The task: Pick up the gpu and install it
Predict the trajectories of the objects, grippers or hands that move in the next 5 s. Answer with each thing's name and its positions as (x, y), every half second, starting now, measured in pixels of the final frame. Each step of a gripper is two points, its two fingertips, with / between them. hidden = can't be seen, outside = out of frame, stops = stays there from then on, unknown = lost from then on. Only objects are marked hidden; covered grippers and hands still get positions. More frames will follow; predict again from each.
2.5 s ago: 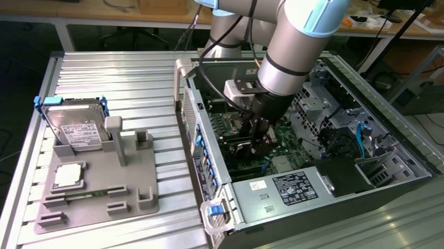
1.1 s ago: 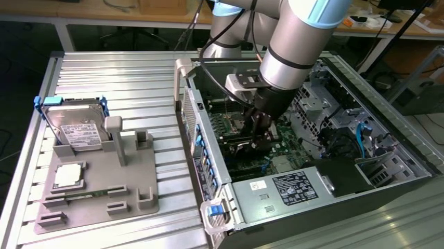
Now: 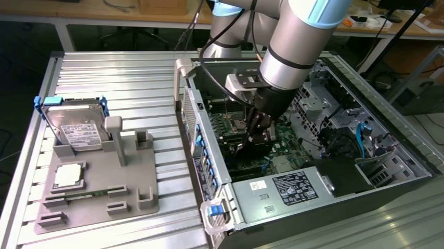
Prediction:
gripper: (247, 142)/(247, 143) (247, 142)/(247, 143) (247, 142)/(247, 143) (247, 143)/(247, 143) (246, 145)/(246, 145) (247, 142)/(247, 142) (249, 137)/(249, 137) (250, 133)/(250, 133) (244, 134)/(244, 134) (235, 135)/(235, 135) (227, 136)/(227, 136)

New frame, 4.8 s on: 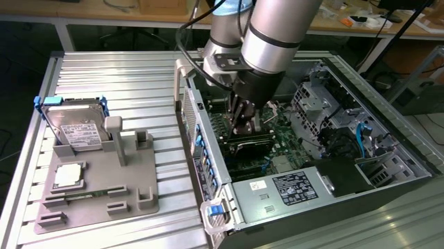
gripper: (230, 136)/(230, 136) (224, 137)/(224, 137) (222, 136)/(222, 136) (219, 136)/(219, 136) (217, 136)/(217, 136) (215, 136)/(215, 136) (214, 137)/(215, 137) (214, 139)/(214, 139) (216, 138)/(216, 138) (222, 136)/(222, 136) (222, 136)/(222, 136)

